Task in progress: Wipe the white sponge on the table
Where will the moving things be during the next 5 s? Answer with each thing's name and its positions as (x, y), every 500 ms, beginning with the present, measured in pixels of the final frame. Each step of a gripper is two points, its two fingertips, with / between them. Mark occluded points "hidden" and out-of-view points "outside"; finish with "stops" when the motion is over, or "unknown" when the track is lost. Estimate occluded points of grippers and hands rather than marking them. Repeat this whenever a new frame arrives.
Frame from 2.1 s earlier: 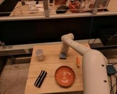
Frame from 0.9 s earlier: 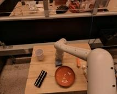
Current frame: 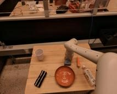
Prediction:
white sponge: (67, 63) (67, 58) (63, 56) (59, 57) (59, 61) (61, 64) stops
robot's right gripper: (71, 62)/(65, 61) (71, 57)/(66, 56) (66, 55)/(61, 54) (61, 56)/(56, 56) (62, 61)/(56, 61) (65, 62)/(58, 61) stops

